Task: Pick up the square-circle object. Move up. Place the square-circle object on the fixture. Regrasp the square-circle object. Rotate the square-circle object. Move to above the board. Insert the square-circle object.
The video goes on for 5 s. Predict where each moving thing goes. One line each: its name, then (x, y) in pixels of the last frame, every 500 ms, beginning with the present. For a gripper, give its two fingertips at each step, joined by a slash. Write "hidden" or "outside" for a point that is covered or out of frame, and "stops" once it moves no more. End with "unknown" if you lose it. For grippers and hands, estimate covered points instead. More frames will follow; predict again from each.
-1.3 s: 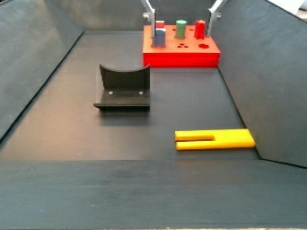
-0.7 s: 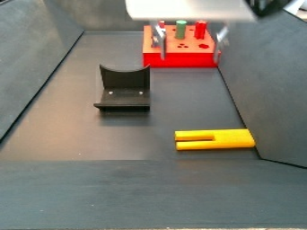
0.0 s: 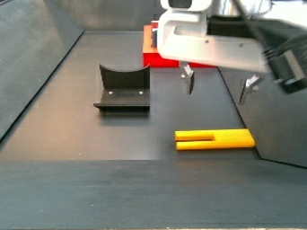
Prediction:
yellow two-pronged square-circle peg: (215, 139) (215, 139) (215, 139) (215, 139) (215, 139) (215, 139) (215, 139) (215, 139) (213, 135) (212, 132) (211, 126)
gripper: (192, 93)/(237, 101) (184, 97)/(225, 114) (185, 104)/(221, 126) (187, 104)/(217, 130) (178, 114)/(203, 142) (178, 114)/(193, 145) (181, 116)/(191, 147) (181, 122)/(193, 153) (183, 129)/(188, 143) (181, 127)/(186, 141) (181, 126)/(185, 139)

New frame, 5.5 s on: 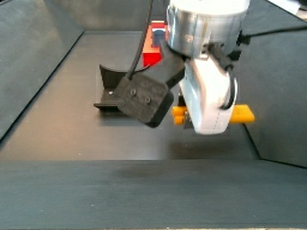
yellow two-pronged square-circle peg: (213, 115) (218, 99) (222, 84) (231, 61) (197, 29) (165, 7) (148, 1) (133, 5) (125, 9) hidden hidden
gripper: (183, 111)/(187, 125) (183, 99)/(188, 113) (186, 81)/(192, 95) (191, 55)/(198, 68) (163, 27)/(172, 37) (139, 4)/(151, 10) (130, 1)/(146, 6) (120, 23)/(139, 27) (111, 29)/(131, 30) (114, 41)/(133, 40) (117, 69)/(134, 69)

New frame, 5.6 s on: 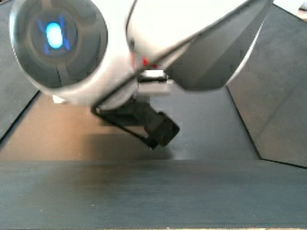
gripper: (116, 94)/(132, 93) (104, 88)/(139, 88) (100, 66)/(138, 66) (112, 59)/(152, 57) (135, 59)/(174, 58) (154, 55)/(191, 59) (158, 45)/(188, 53) (161, 46)/(184, 54) (164, 47)/(178, 54) (166, 50)/(172, 52) (164, 51)/(166, 50)

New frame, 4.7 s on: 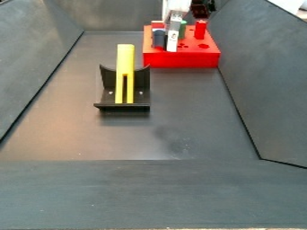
gripper: (167, 51)/(172, 51) (159, 51)/(159, 50) (146, 52)/(144, 50) (136, 52)/(132, 50) (129, 53)/(123, 50) (126, 53)/(120, 50) stops

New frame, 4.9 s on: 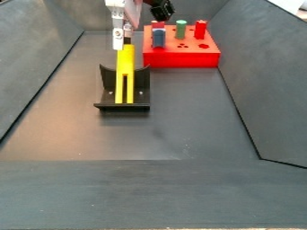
yellow two-pronged square-circle peg: (125, 72) (125, 72) (123, 70) (131, 63) (156, 48) (189, 29) (199, 24) stops
gripper: (126, 53)/(120, 50) (126, 53)/(120, 50) (126, 53)/(120, 50) (127, 50)/(125, 48) (151, 29)/(151, 24) (185, 4)/outside (196, 0)/outside outside outside/(194, 0) outside outside

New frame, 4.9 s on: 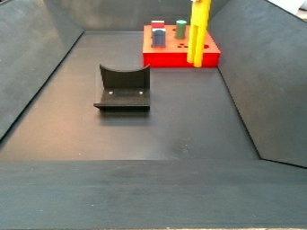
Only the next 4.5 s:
yellow two-pronged square-circle peg: (198, 25) (197, 29) (196, 41) (193, 59) (191, 68) (191, 69) (191, 71) stops
gripper: outside outside (210, 11)/(190, 10) (203, 41)/(186, 42) (200, 53)/(183, 53) (200, 53)/(183, 53) (210, 51)/(173, 51) (218, 25)/(177, 24) (217, 21)/(179, 23) (212, 19)/(184, 26)

